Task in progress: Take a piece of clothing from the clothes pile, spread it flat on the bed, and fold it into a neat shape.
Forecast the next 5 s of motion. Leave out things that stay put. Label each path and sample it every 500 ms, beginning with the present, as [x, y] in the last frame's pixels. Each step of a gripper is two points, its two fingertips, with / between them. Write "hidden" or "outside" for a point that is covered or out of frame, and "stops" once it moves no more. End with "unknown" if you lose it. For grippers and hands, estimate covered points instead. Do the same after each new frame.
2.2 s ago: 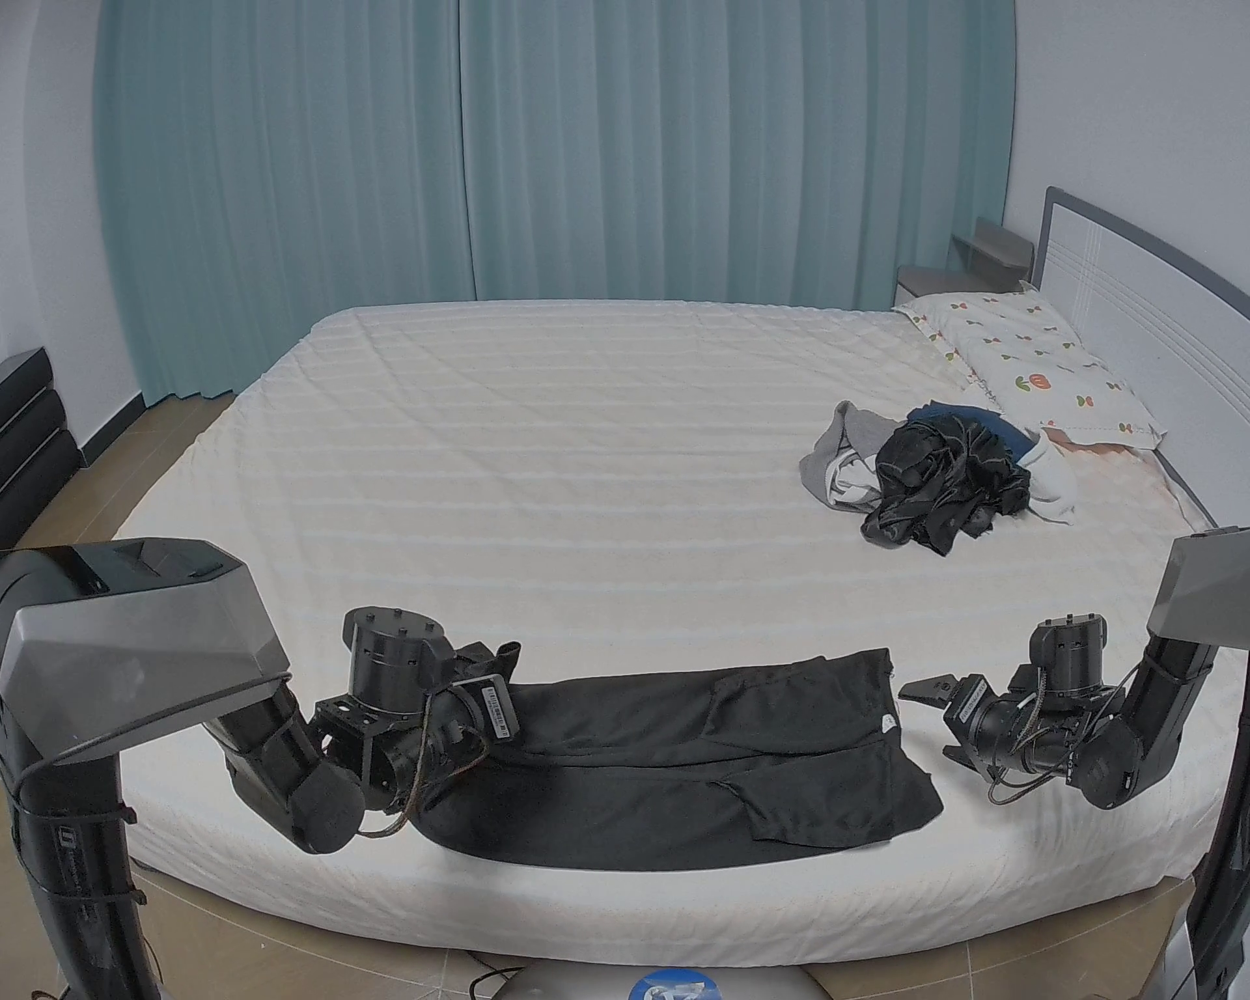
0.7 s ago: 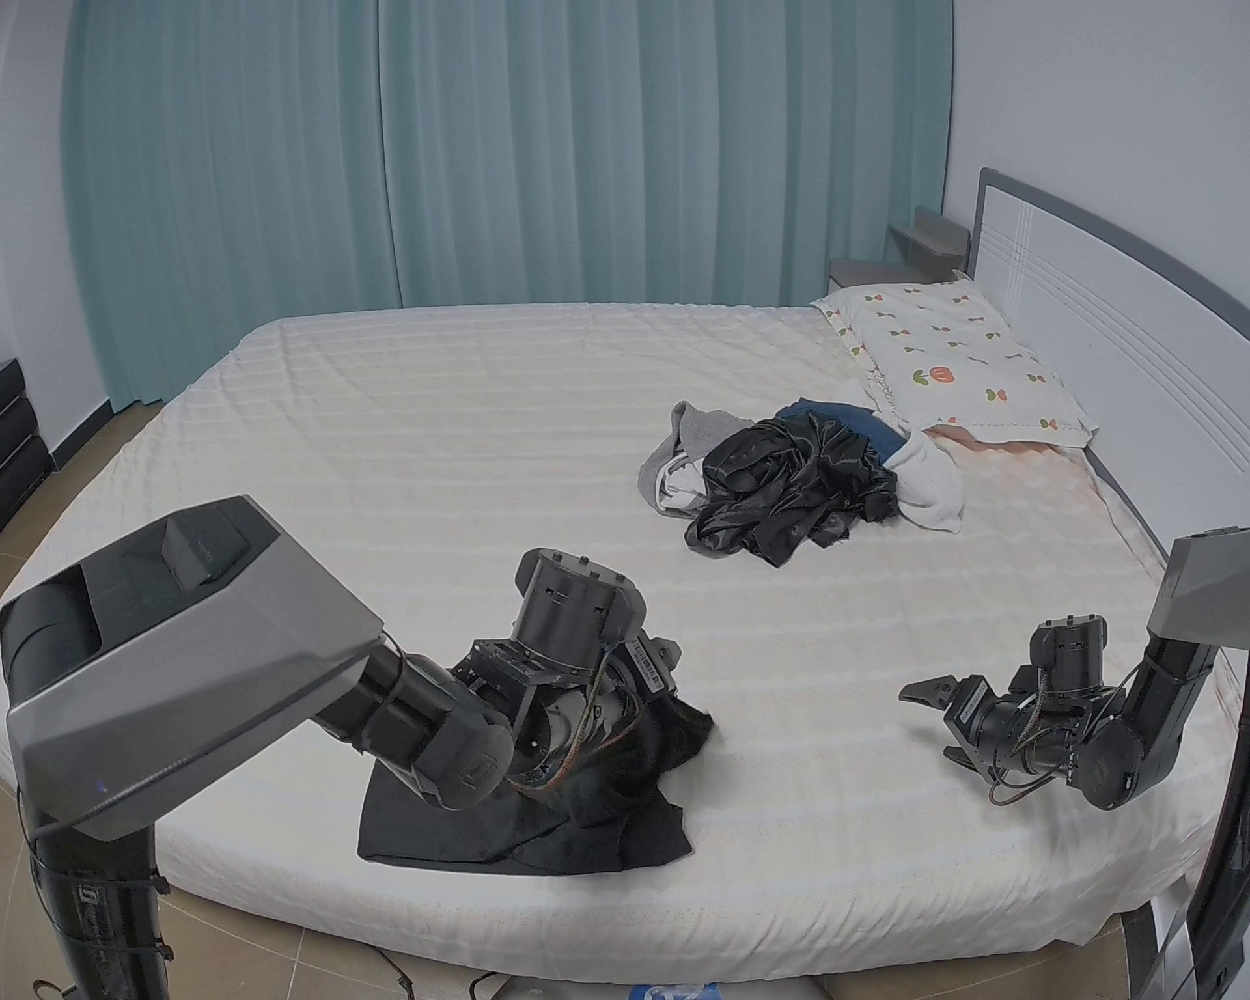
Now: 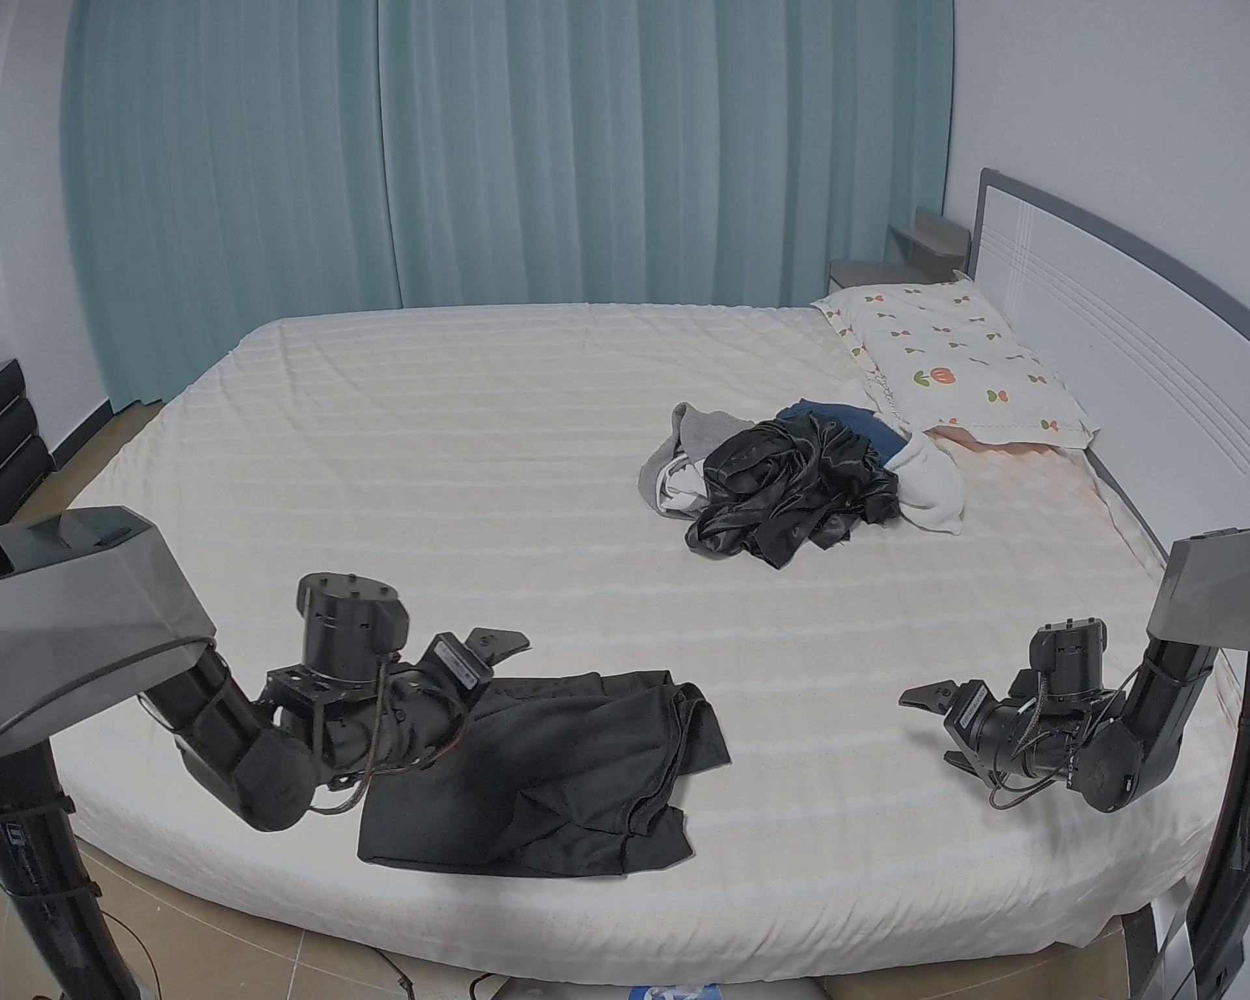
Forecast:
black trousers: [535, 775] [580, 766] [617, 756] [648, 751] [697, 755] [710, 759] [712, 760] [714, 760] [718, 760] [720, 774] [721, 791]
robot's left gripper: [462, 719]/[512, 642] [406, 739]/[440, 656] [401, 726]/[434, 644] [397, 726]/[428, 643] [395, 729]/[426, 648] [397, 732]/[428, 651] [398, 734]/[430, 654] stops
robot's right gripper: [905, 692]/[948, 748] [900, 682]/[943, 738] [840, 694]/[892, 741] [763, 720]/[828, 755] [752, 735]/[823, 761] [802, 764]/[814, 767] [852, 777]/[856, 778] [877, 780]/[881, 781] [859, 762]/[930, 772] [857, 684]/[919, 709] [843, 691]/[877, 706]

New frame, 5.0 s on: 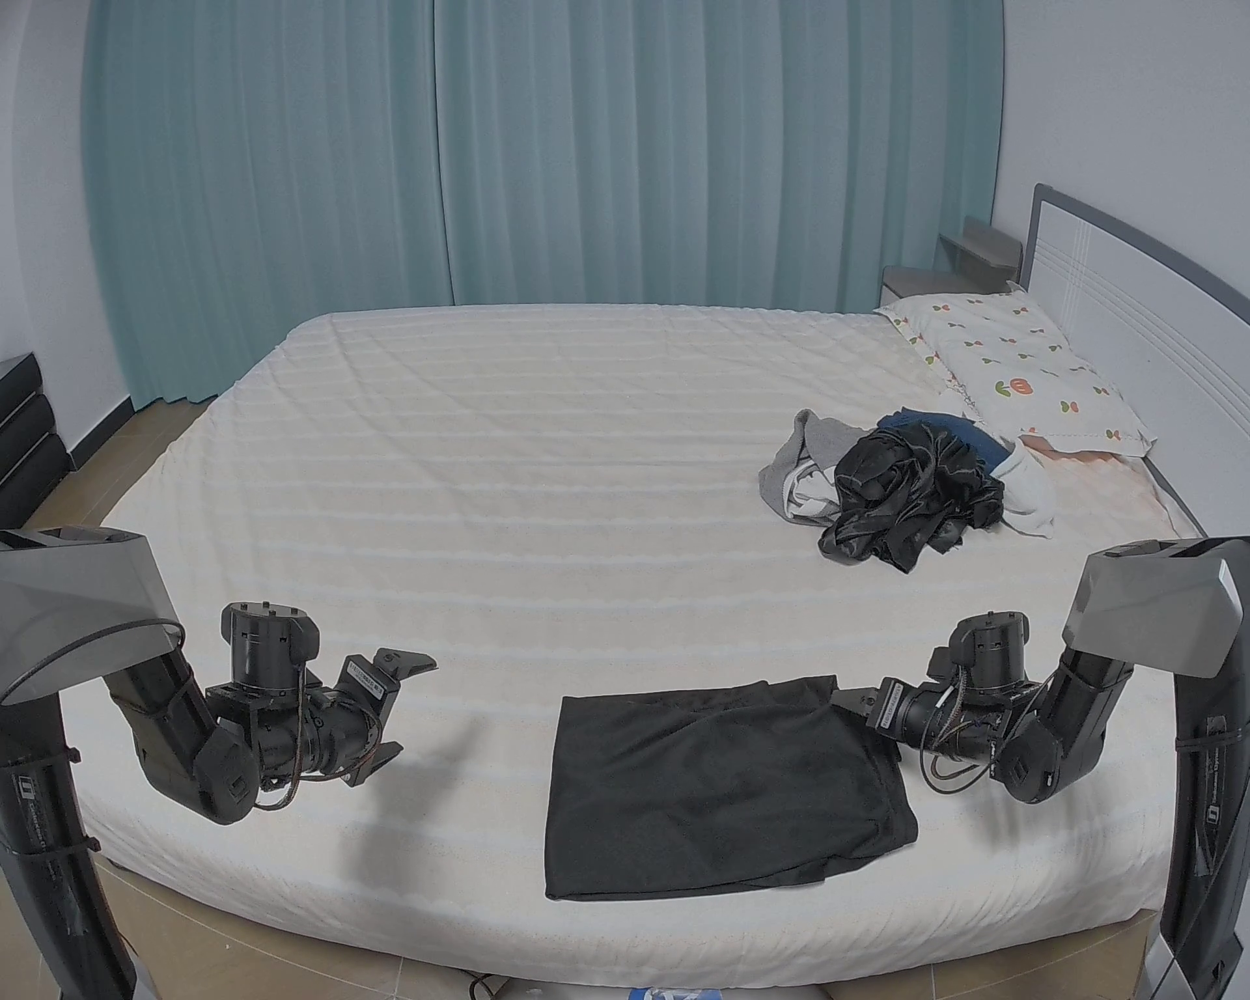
black trousers: [721, 791] [725, 790] [728, 789] [725, 784] [725, 765] stops
robot's right gripper: [843, 691]/[877, 706] [872, 679]/[875, 681] [867, 659]/[894, 680] [867, 695]/[922, 727] [861, 761]/[918, 782] [892, 793]/[895, 794] [902, 802]/[906, 803] [886, 753]/[944, 771] [859, 661]/[912, 692] [874, 664]/[877, 666] [864, 633]/[902, 667]

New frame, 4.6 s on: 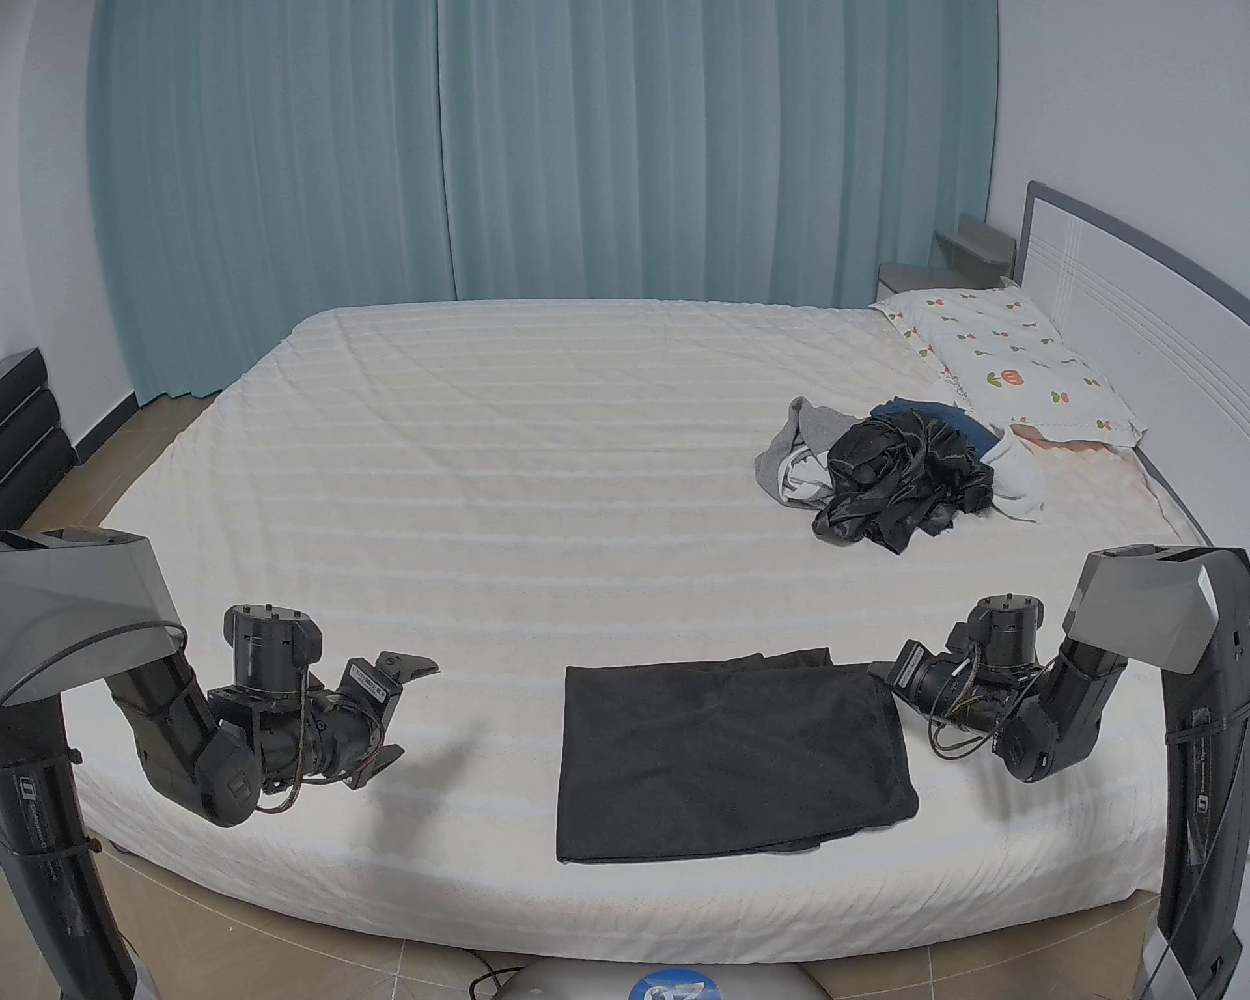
black trousers: [730, 758] [730, 758] [729, 742] [728, 726] [688, 722] [627, 725] [623, 734] stops
robot's left gripper: [402, 746]/[435, 667] [402, 745]/[436, 666] [405, 748]/[439, 670] [411, 741]/[449, 666] [426, 731]/[466, 656] [409, 714]/[456, 642] [436, 691]/[494, 633] [441, 712]/[502, 667] [462, 719]/[524, 678] [479, 710]/[515, 685] [487, 698]/[491, 695]
robot's right gripper: [875, 658]/[877, 660] [868, 620]/[912, 661] [912, 625]/[949, 679] [926, 640]/[951, 700] [919, 654]/[945, 713] [916, 659]/[943, 717] [906, 671]/[935, 728] [899, 678]/[929, 733] stops

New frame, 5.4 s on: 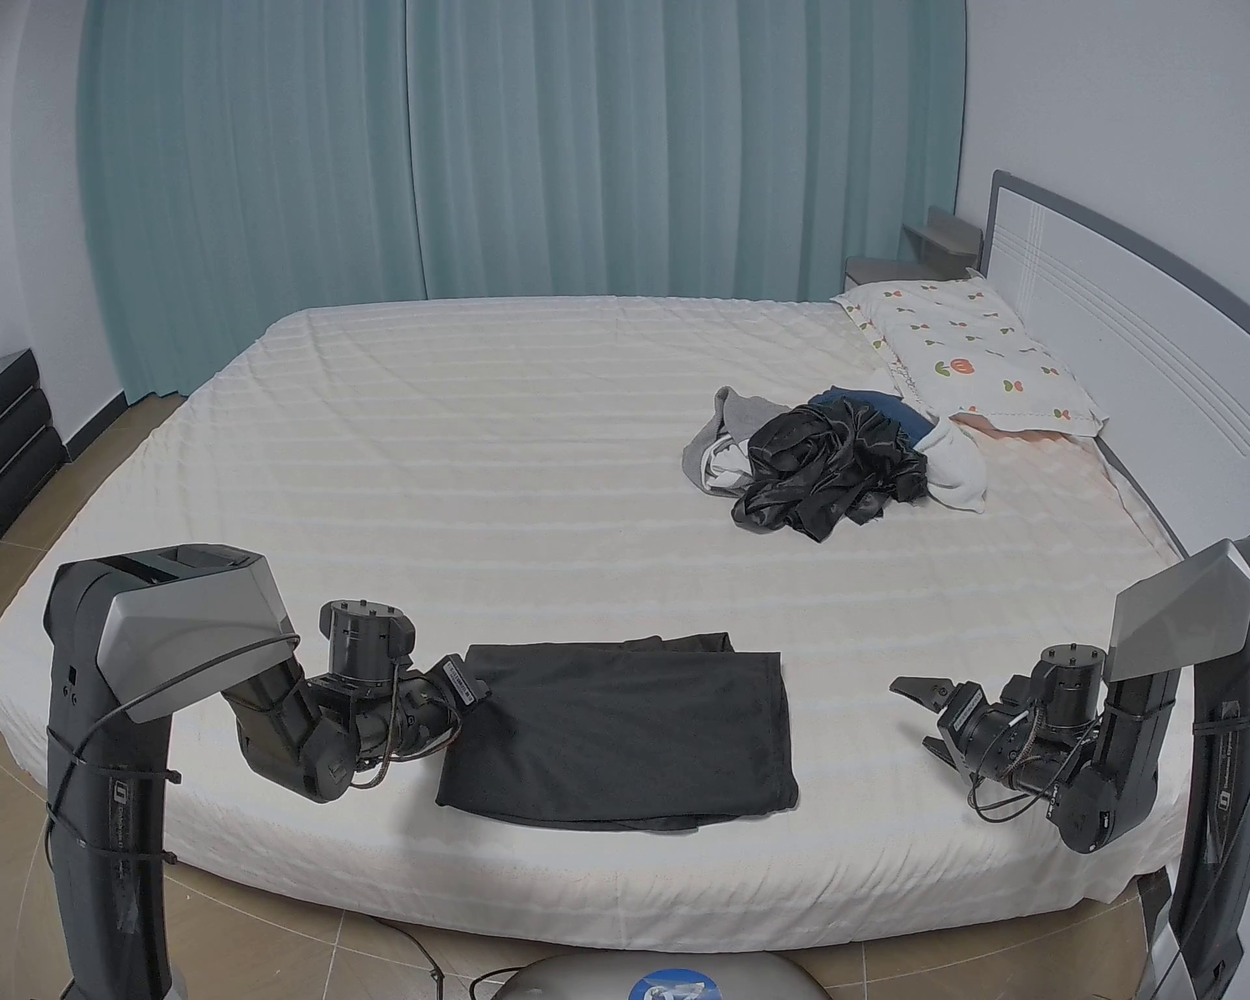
black trousers: [617, 732] [611, 732] [601, 732] [591, 734] [587, 738] stops
robot's left gripper: [474, 687]/[479, 684] [464, 683]/[468, 679] [451, 681]/[455, 676] [439, 685]/[443, 681] [435, 685]/[439, 680] [434, 690]/[438, 685] [387, 713]/[439, 656] [327, 618]/[378, 554] [231, 556]/[289, 489] [102, 583]/[167, 530] outside/[47, 717]
robot's right gripper: [898, 677]/[928, 733] [900, 676]/[930, 732] [900, 676]/[930, 732] [899, 678]/[929, 734] [899, 678]/[929, 734] [899, 678]/[929, 734] [899, 677]/[929, 733] [934, 603]/[968, 656] [1012, 533]/[1052, 576] [1115, 628]/[1152, 636] [1176, 819]/[1225, 751]

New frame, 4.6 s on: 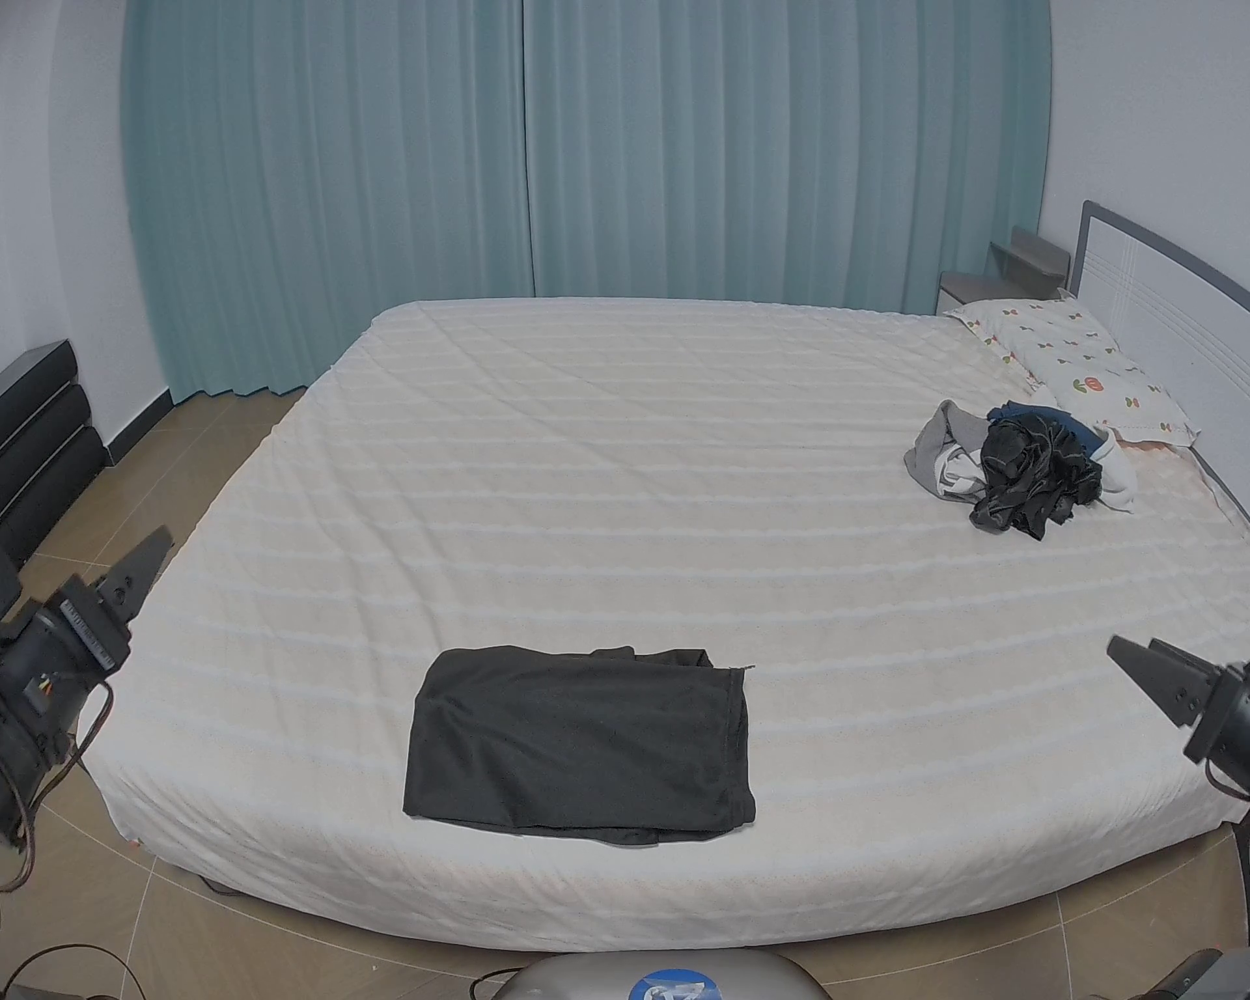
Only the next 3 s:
robot's left gripper: [84, 595]/[149, 546] outside/[40, 738] outside/[71, 821] [67, 838]/[156, 889] stops
robot's right gripper: [1131, 652]/[1167, 651] [1173, 833]/[1229, 757] [1164, 843]/[1240, 782] [1149, 872]/[1223, 800] [1158, 859]/[1233, 795] [1167, 849]/[1237, 791] [1174, 841]/[1242, 787]

